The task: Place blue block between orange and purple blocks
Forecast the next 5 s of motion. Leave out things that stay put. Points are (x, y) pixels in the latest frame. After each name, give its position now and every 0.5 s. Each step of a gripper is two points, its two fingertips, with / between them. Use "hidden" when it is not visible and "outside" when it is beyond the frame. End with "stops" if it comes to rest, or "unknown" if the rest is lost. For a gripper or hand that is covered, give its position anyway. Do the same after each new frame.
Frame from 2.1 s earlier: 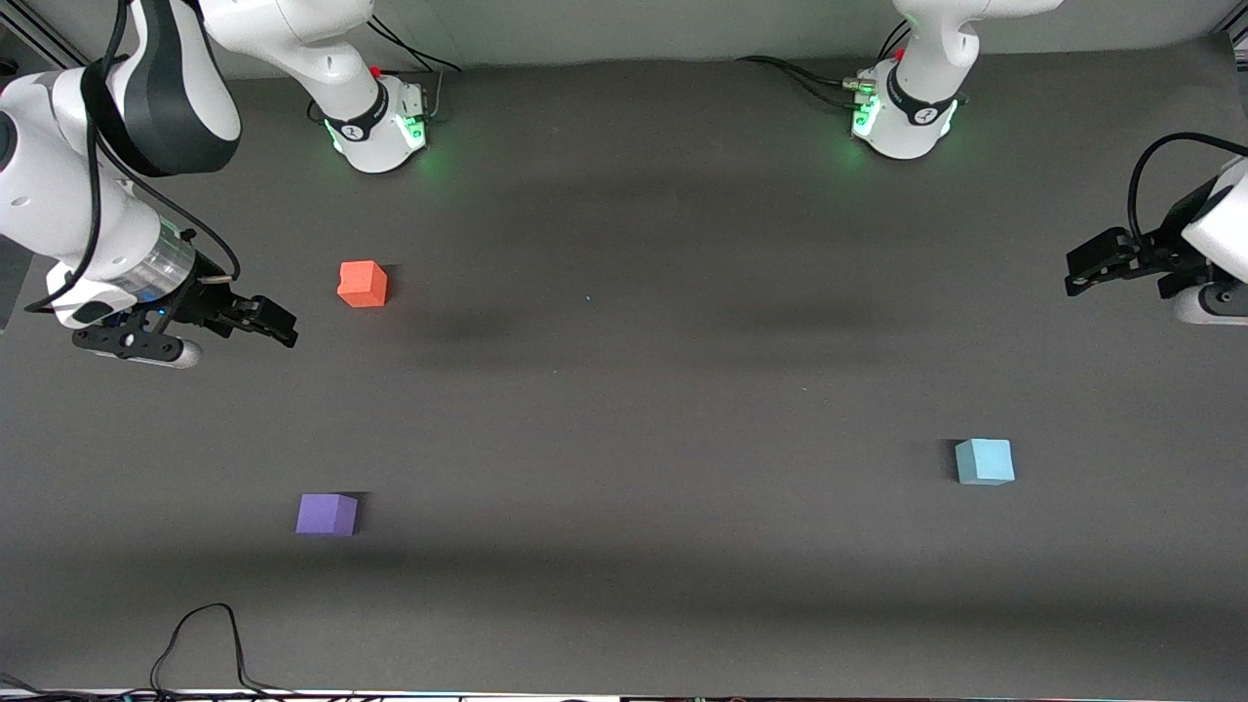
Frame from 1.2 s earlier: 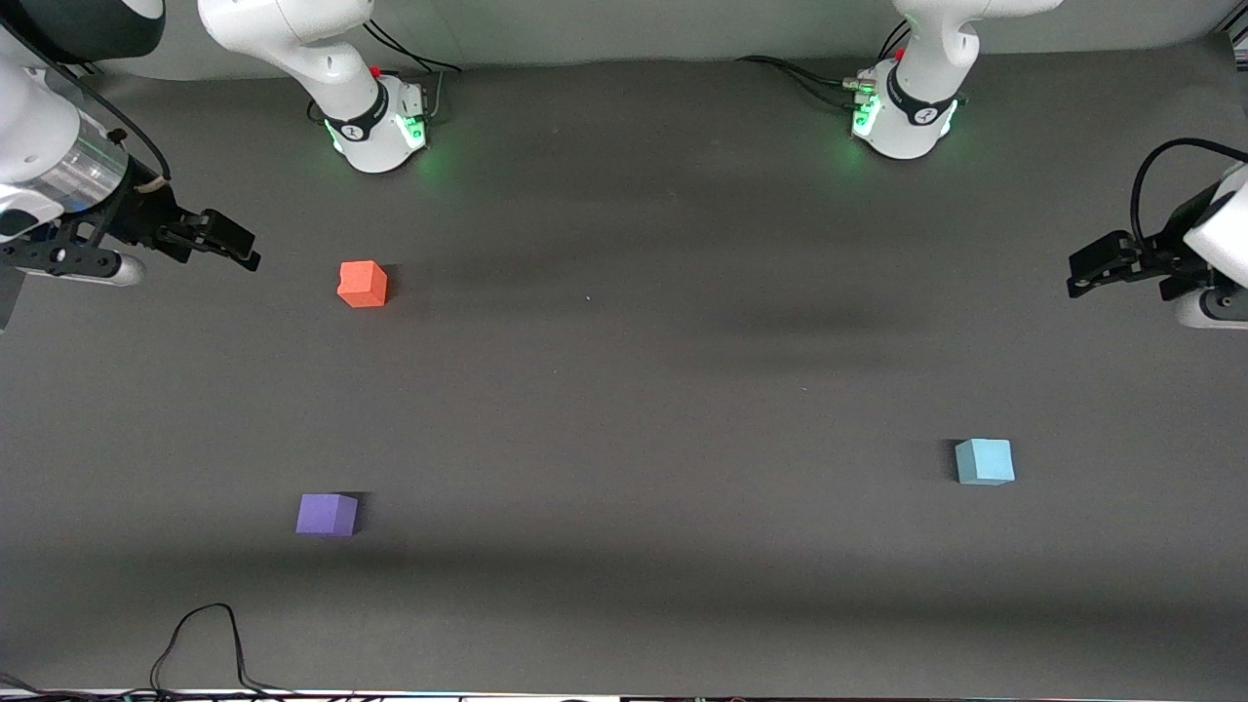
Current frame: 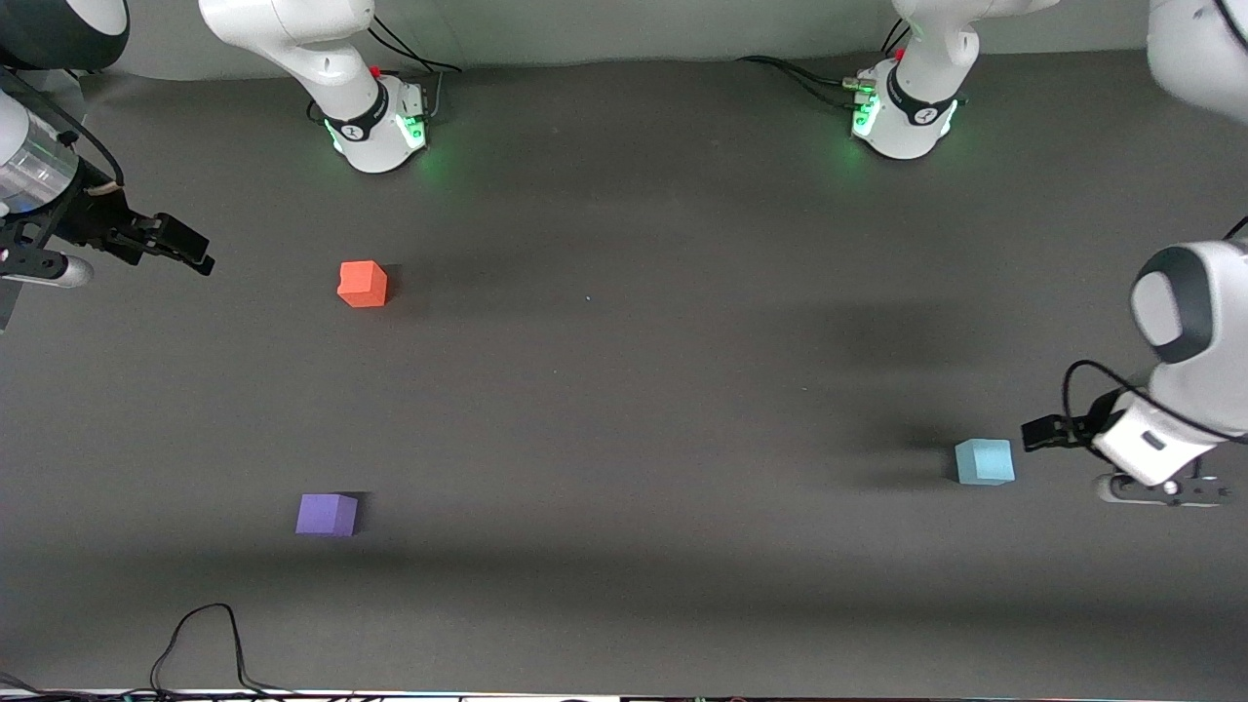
light blue block: (985, 460) (985, 460) (985, 460) (985, 460) (1007, 456) (1031, 434) (915, 398) hidden hidden hidden hidden
robot's left gripper: (1029, 445)/(1095, 447) (967, 467)/(1024, 469) (961, 475)/(1016, 477) (970, 477)/(1003, 479) (982, 478)/(1017, 480) (1042, 449)/(1082, 449) (910, 431)/(950, 427) (696, 379)/(733, 373) (585, 354)/(616, 350) (575, 368)/(603, 366) (568, 371)/(613, 367)
robot's right gripper: (143, 260)/(208, 269) (153, 262)/(218, 269) (160, 258)/(223, 262) (171, 244)/(234, 248) (168, 239)/(231, 242) (170, 239)/(233, 242) (162, 237)/(224, 242) (191, 237)/(255, 237) (203, 239)/(267, 237) (180, 239)/(243, 242) (147, 234)/(205, 241)

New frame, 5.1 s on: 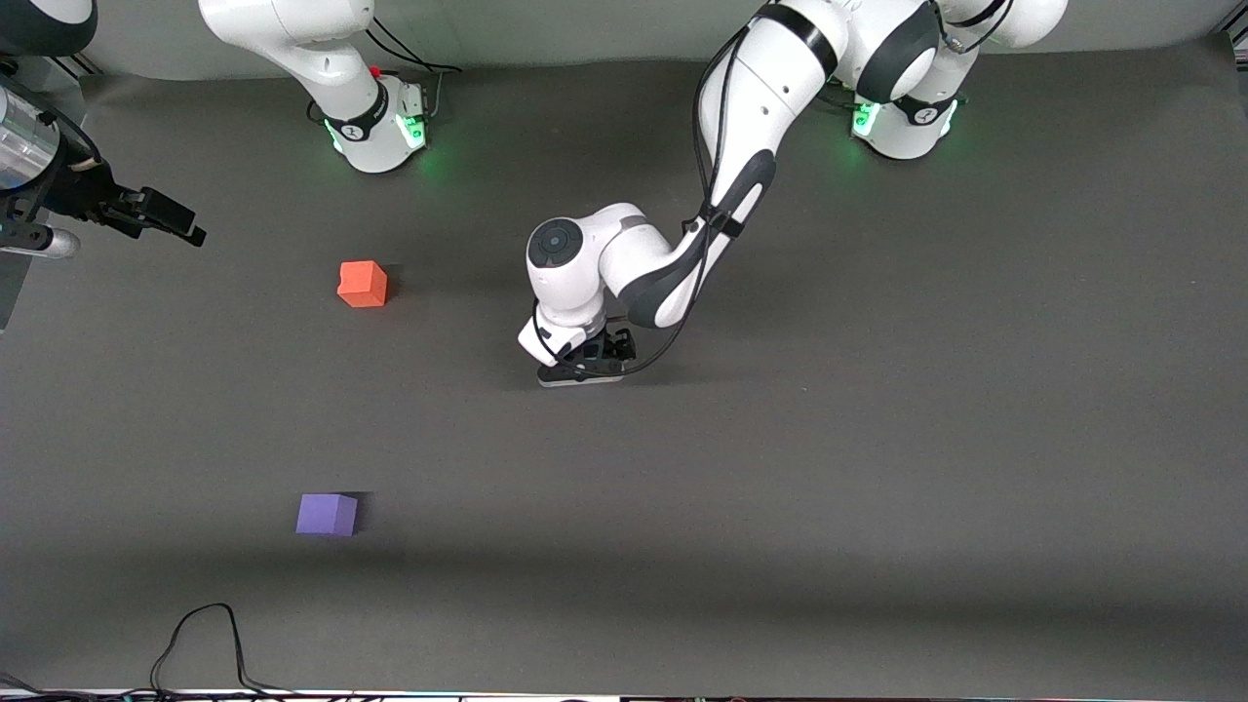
light blue block: hidden (591, 355) (591, 355) (591, 355) (591, 355) (591, 355) (591, 355) (584, 359) (574, 365) (482, 376) (388, 388)
robot's left gripper: (566, 372)/(615, 367) (595, 387)/(654, 379) (809, 420)/(878, 413) (997, 438)/(1069, 439) (1080, 387)/(1162, 387) (1077, 322)/(1161, 323) (1071, 312)/(1155, 313) (1061, 307)/(1145, 310) stops
robot's right gripper: (143, 232)/(201, 240) (194, 233)/(257, 233) (334, 251)/(400, 248) (417, 293)/(480, 288) (502, 342)/(558, 340) (538, 343)/(591, 340) (558, 350)/(608, 349) (564, 353)/(603, 354) (557, 366)/(585, 368) (409, 384)/(440, 385) (331, 385)/(359, 385)

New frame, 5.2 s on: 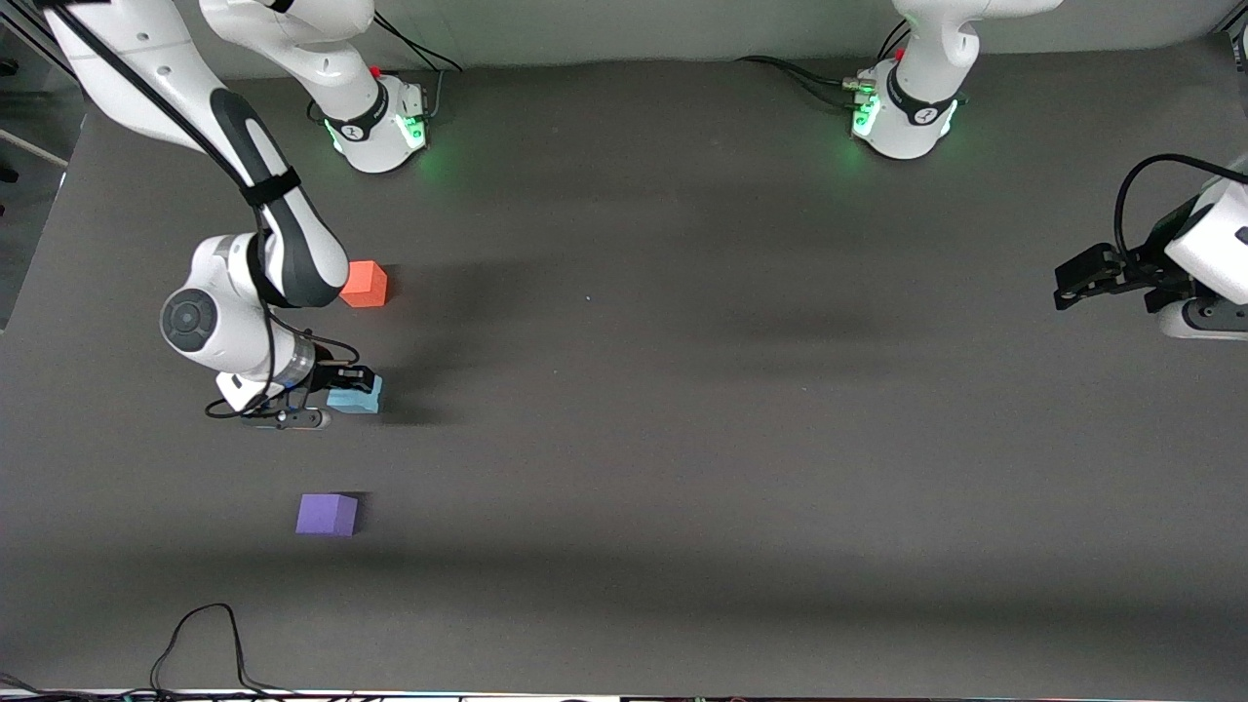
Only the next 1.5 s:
robot's right gripper: (340, 386)/(367, 387) (336, 392)/(362, 392) (298, 386)/(348, 386) (170, 272)/(236, 267)

